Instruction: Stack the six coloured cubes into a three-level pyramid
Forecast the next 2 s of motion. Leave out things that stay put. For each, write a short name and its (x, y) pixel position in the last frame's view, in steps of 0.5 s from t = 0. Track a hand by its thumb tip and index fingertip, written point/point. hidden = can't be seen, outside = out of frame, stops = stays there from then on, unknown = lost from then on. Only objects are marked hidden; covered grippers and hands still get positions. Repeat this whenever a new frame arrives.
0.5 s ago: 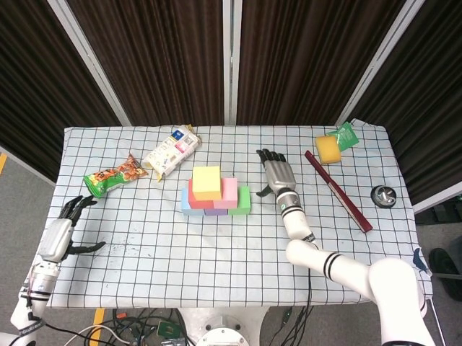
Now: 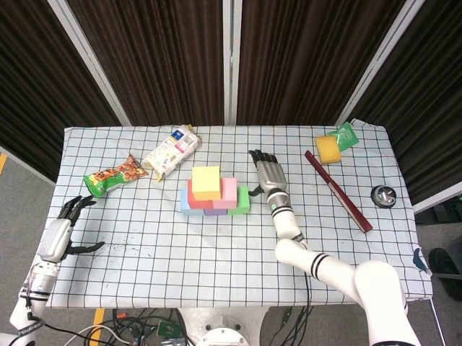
left robot hand: (105, 243)/(96, 203) (105, 244)/(97, 203) (104, 241)/(96, 200) (101, 241)/(94, 198) (85, 254)/(76, 208)
right robot hand: (248, 192)/(249, 151) (247, 192)/(250, 150) (269, 184)/(269, 137) (328, 216)/(325, 164) (365, 250)/(372, 201)

